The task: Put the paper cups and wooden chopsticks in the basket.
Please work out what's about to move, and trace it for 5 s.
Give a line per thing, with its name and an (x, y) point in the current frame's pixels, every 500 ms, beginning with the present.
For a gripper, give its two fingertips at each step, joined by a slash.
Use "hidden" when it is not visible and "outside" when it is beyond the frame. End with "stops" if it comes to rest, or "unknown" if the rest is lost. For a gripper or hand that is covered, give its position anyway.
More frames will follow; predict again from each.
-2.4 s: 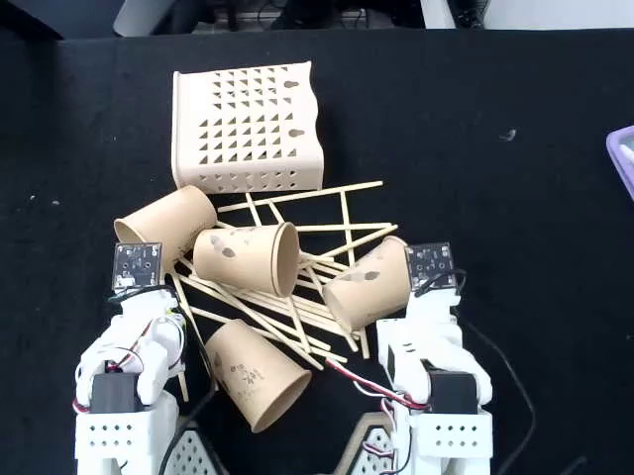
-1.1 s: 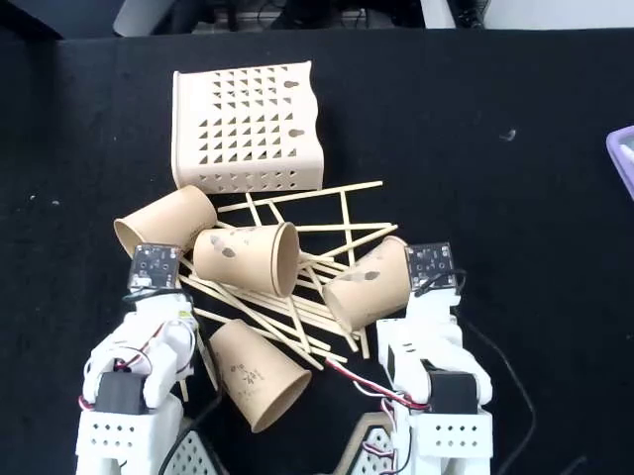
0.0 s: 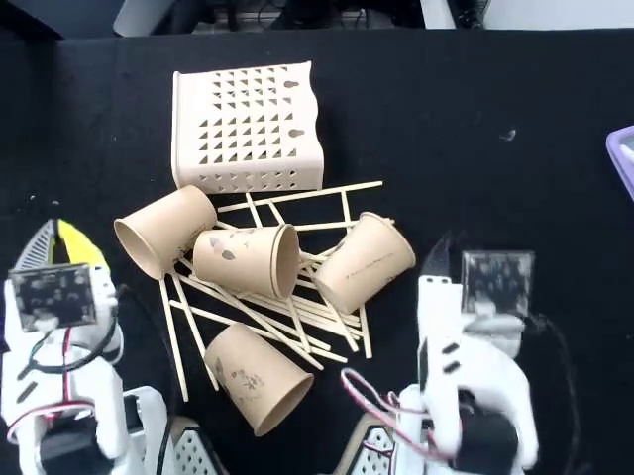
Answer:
beige plastic basket: (247, 129) (247, 129) (243, 126) (224, 114) (201, 110) (177, 108) (161, 107) (193, 111) (286, 131) (311, 150) (309, 153)
brown paper cup: (165, 230) (165, 230) (165, 228) (165, 226) (166, 228) (167, 230) (168, 233) (168, 232) (161, 218) (139, 192) (136, 182)
brown paper cup: (365, 261) (365, 261) (362, 264) (362, 264) (362, 264) (362, 264) (362, 264) (363, 264) (370, 268) (388, 295) (434, 360)
left gripper: (52, 220)/(58, 220) (109, 144)/(146, 136) (153, 122)/(178, 115) (141, 119)/(154, 117) (140, 108)/(150, 104) (145, 94)/(153, 88) (151, 85)/(158, 76) (176, 101)/(183, 96) (248, 142)/(256, 145) (269, 158)/(277, 162) (268, 160)/(276, 164)
right gripper: (446, 236)/(462, 234) (414, 178)/(453, 171) (392, 180)/(433, 177) (388, 185)/(427, 183) (387, 185)/(427, 183) (387, 186)/(427, 184) (387, 186)/(427, 184) (390, 184)/(430, 184) (398, 163)/(438, 169) (357, 129)/(401, 131) (359, 131)/(394, 129)

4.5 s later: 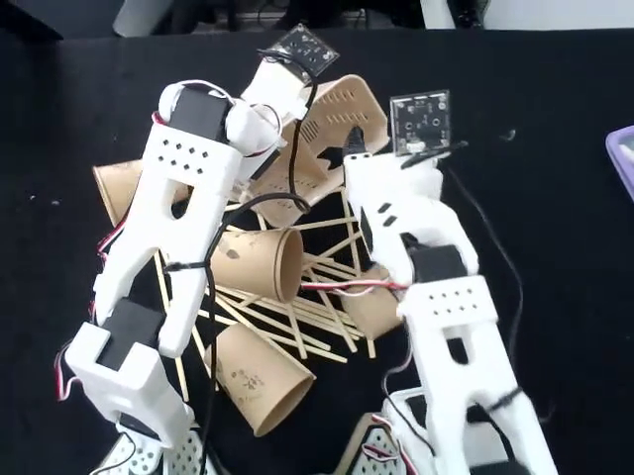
beige plastic basket: (311, 150) (309, 153) (315, 166) (310, 162) (313, 156) (301, 145) (288, 134) (286, 130) (284, 154) (286, 171) (288, 163)
brown paper cup: (388, 295) (434, 360) stops
brown paper cup: (252, 264) (252, 264) (252, 264) (252, 264) (252, 264) (252, 264) (252, 264) (252, 264) (252, 264) (249, 276) (248, 279)
wooden chopstick: (300, 196) (300, 196) (300, 196) (300, 196) (300, 196) (300, 196) (300, 196) (300, 196) (300, 196) (302, 220) (302, 221)
wooden chopstick: (358, 274) (358, 274) (358, 274) (358, 274) (358, 274) (358, 274) (358, 274) (358, 274) (358, 274) (365, 304) (369, 310)
wooden chopstick: (279, 277) (281, 279) (281, 281) (281, 281) (281, 281) (281, 281) (281, 281) (281, 281) (281, 281) (288, 305) (290, 309)
wooden chopstick: (313, 276) (313, 276) (313, 276) (313, 276) (313, 276) (313, 276) (313, 276) (313, 276) (313, 276) (319, 294) (319, 297)
left gripper: (269, 158)/(277, 162) (268, 160)/(276, 164) (256, 166)/(289, 172) (238, 150)/(268, 145) (242, 168)/(257, 169) (230, 153)/(243, 153) (218, 139)/(229, 138) (218, 143)/(229, 142) (216, 166)/(226, 164) (213, 171)/(224, 170) (212, 151)/(227, 148)
right gripper: (357, 129)/(401, 131) (359, 131)/(394, 129) (380, 152)/(406, 154) (382, 148)/(400, 153) (379, 147)/(395, 152) (367, 136)/(383, 140) (356, 125)/(371, 127) (351, 104)/(365, 105) (351, 138)/(364, 137) (355, 160)/(369, 160) (358, 129)/(375, 127)

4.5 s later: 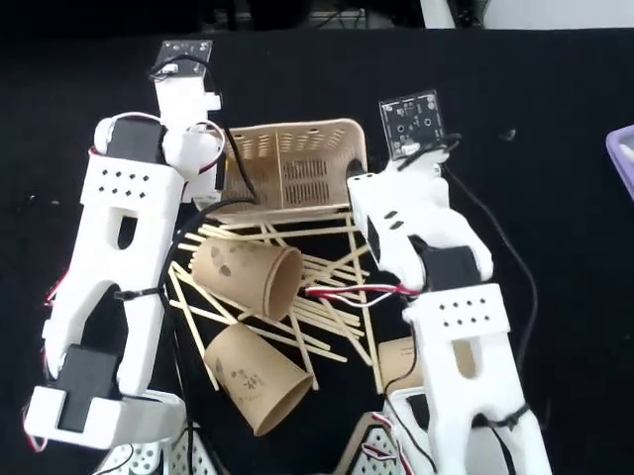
beige plastic basket: (286, 171) (288, 163) (290, 156) stops
brown paper cup: hidden hidden (137, 182) (137, 182) (137, 182) (137, 182) (137, 182) (137, 182) (138, 183) (151, 165) (179, 116)
wooden chopstick: (365, 304) (369, 310) (374, 317) (376, 320) stops
left gripper: (213, 171)/(224, 170) (212, 151)/(227, 148) (211, 130)/(230, 126) (185, 136)/(204, 131) (142, 160)/(160, 154) (100, 183)/(116, 177) (107, 185)/(122, 169) (114, 186)/(125, 169) (119, 185)/(127, 175) (129, 167)/(134, 162) (145, 126)/(151, 123)
right gripper: (355, 160)/(369, 160) (358, 129)/(375, 127) (361, 97)/(380, 94) (389, 98)/(411, 96) (433, 121)/(458, 121) (477, 144)/(506, 145) (474, 164)/(503, 168) (468, 196)/(498, 200) (465, 208)/(495, 212) (462, 217)/(492, 222) (458, 231)/(487, 236)

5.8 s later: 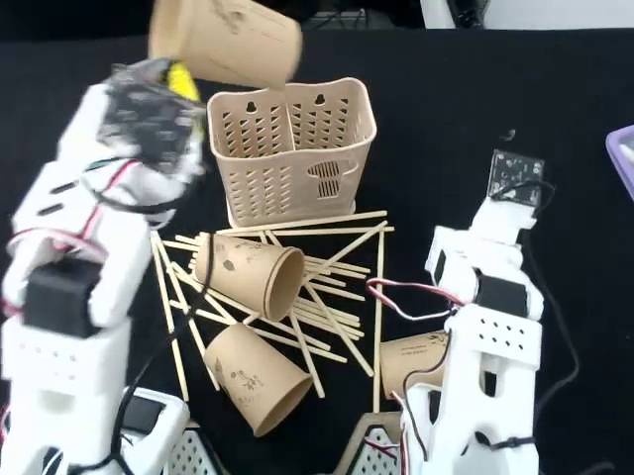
brown paper cup: (224, 39) (294, 70) (313, 83) (316, 96) (321, 110) (326, 124) (328, 130) stops
brown paper cup: (434, 363) (434, 363) (434, 363) (434, 363) (434, 363) (434, 363) (440, 356) (449, 345) (459, 333) (467, 251) (475, 123)
left gripper: (169, 59)/(177, 59) (269, 70)/(274, 74) (292, 81)/(298, 85) (266, 124)/(273, 127) (220, 186)/(229, 186) (175, 247)/(186, 245) (158, 274)/(171, 271) (161, 276)/(175, 273) (163, 278)/(180, 276) (164, 281)/(182, 279) (164, 285)/(182, 281)
right gripper: (452, 252)/(480, 259) (450, 258)/(479, 264) (450, 259)/(478, 265) (451, 275)/(477, 274) (454, 300)/(474, 288) (457, 326)/(472, 303) (462, 335)/(474, 312) (470, 334)/(479, 317) (478, 332)/(484, 322) (484, 277)/(486, 269) (489, 186)/(485, 178)

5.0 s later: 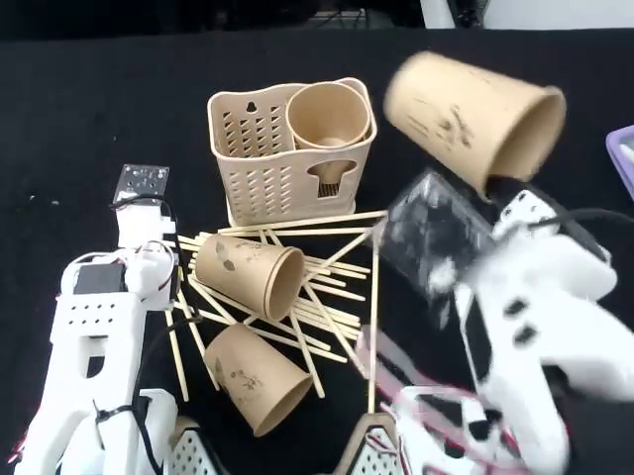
brown paper cup: (475, 123) (353, 67) (351, 77) (353, 86) (347, 91) (342, 95) (335, 101) (328, 111) stops
right gripper: (489, 186)/(485, 178) (381, 79)/(377, 84) (374, 79)/(376, 87) (376, 87)/(381, 95) (364, 87)/(381, 82) (362, 87)/(388, 69) (341, 87)/(367, 65) (353, 74)/(380, 56) (373, 91)/(401, 77) (367, 121)/(393, 107) (364, 113)/(388, 105)

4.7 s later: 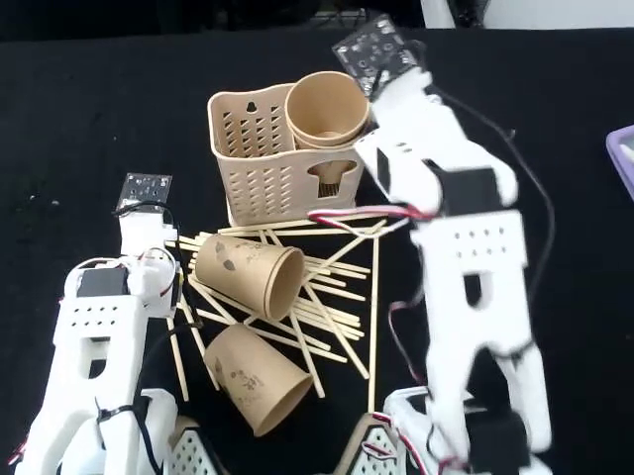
brown paper cup: (251, 275) (251, 275) (251, 275) (251, 275) (251, 275) (251, 275) (251, 275) (249, 275) (242, 275) (247, 288) (292, 302)
brown paper cup: (258, 378) (258, 378) (258, 378) (258, 378) (258, 378) (258, 378) (258, 378) (258, 379) (256, 381) (245, 391) (237, 402)
left gripper: (164, 290)/(182, 286) (164, 290)/(182, 286) (164, 290)/(182, 286) (164, 290)/(182, 286) (164, 290)/(182, 286) (164, 290)/(182, 286) (158, 290)/(176, 286) (132, 290)/(150, 284) stops
right gripper: (365, 129)/(390, 115) (364, 103)/(386, 99) (363, 107)/(378, 103) (363, 105)/(379, 101) (362, 141)/(386, 127) (299, 289)/(323, 255) (277, 279)/(299, 239) (275, 273)/(289, 234) (268, 275)/(275, 240) (272, 283)/(277, 269) (296, 290)/(299, 278)

